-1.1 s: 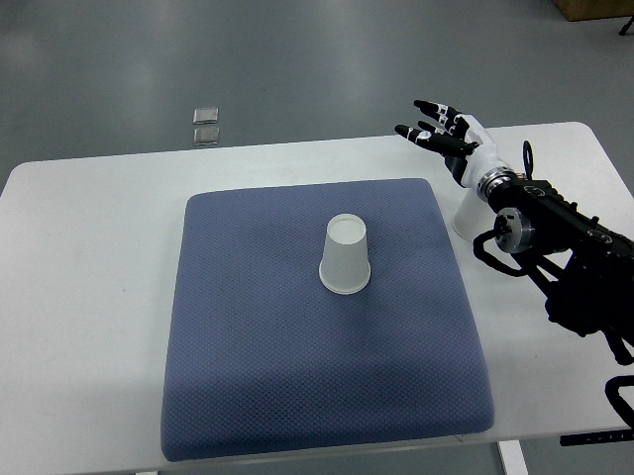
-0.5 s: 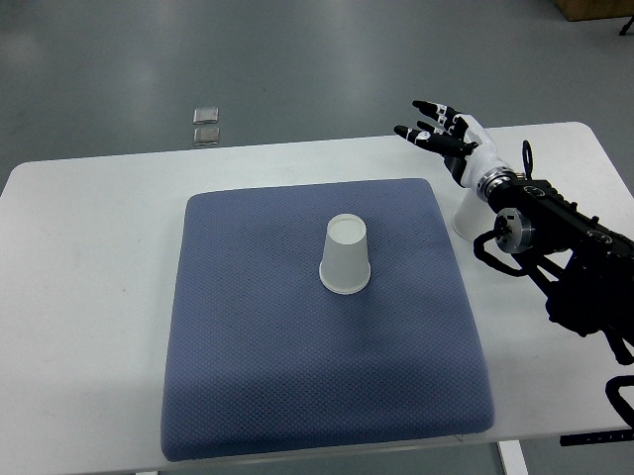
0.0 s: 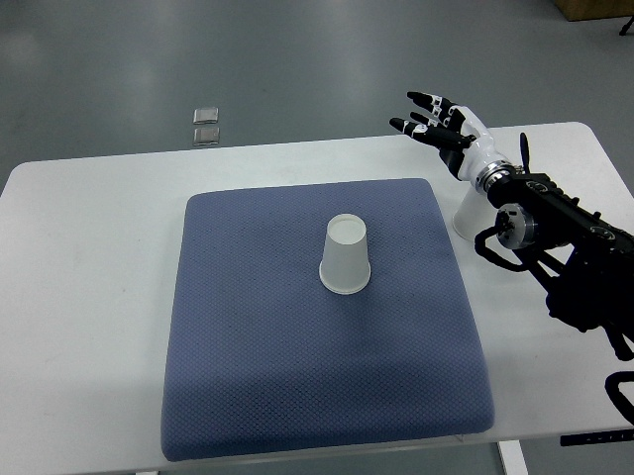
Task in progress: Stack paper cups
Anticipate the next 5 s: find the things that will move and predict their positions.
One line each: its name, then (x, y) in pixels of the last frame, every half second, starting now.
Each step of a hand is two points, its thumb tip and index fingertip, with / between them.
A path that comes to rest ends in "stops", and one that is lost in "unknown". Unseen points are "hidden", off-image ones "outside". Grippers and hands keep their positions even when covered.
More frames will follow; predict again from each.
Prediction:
white paper cup: (478, 208) (478, 208) (478, 208) (478, 208) (478, 208) (479, 208) (480, 208) (479, 204) (462, 177) (418, 134) (374, 170)
five-fingered robot hand: (391, 122)/(408, 94) (392, 115)/(409, 87) (393, 111)/(409, 81) (415, 117)/(422, 79) (443, 172)/(431, 129) (469, 205)/(449, 168) (483, 209)/(462, 175) (491, 208)/(470, 177) (474, 179)/(456, 149) (434, 135)/(411, 101) (393, 170)/(360, 137)

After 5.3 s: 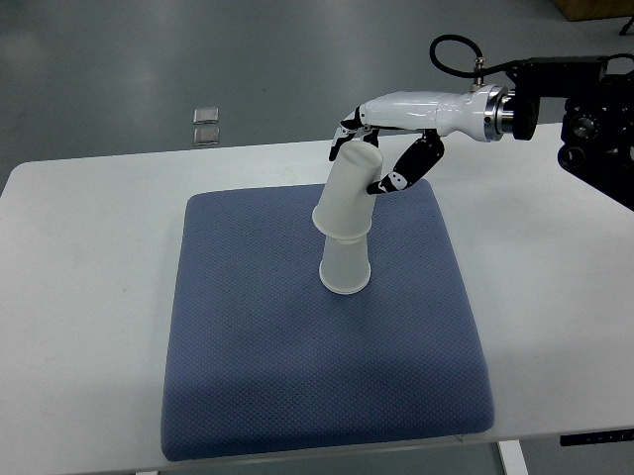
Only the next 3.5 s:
white paper cup: (348, 191) (356, 198) (360, 211) (355, 224) (350, 238) (346, 251) stops
five-fingered robot hand: (369, 190)/(331, 158) (375, 197)/(338, 168) (377, 210)/(341, 183) (373, 213)/(335, 184) (369, 216)/(329, 184) (366, 218)/(323, 185) (400, 163)/(390, 137) (435, 109)/(457, 89)

